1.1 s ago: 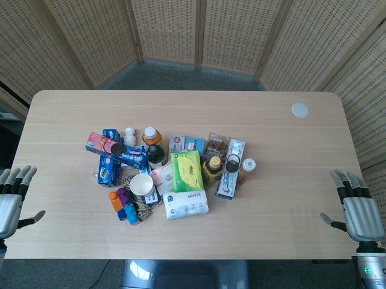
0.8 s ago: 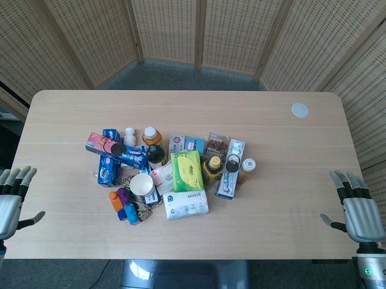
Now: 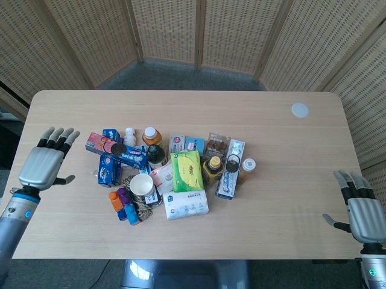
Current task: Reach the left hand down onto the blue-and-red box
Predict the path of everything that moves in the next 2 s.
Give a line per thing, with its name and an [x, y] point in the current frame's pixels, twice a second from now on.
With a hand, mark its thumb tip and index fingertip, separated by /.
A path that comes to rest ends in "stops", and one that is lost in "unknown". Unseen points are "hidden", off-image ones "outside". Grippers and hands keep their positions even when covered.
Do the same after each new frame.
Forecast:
left robot hand: [74, 176]/[79, 132] [101, 163]/[114, 119] [108, 163]/[119, 125] [110, 163]/[119, 133] [112, 160]/[118, 139]
right robot hand: [323, 215]/[335, 172] [324, 214]/[336, 171] [328, 212]/[342, 169] stops

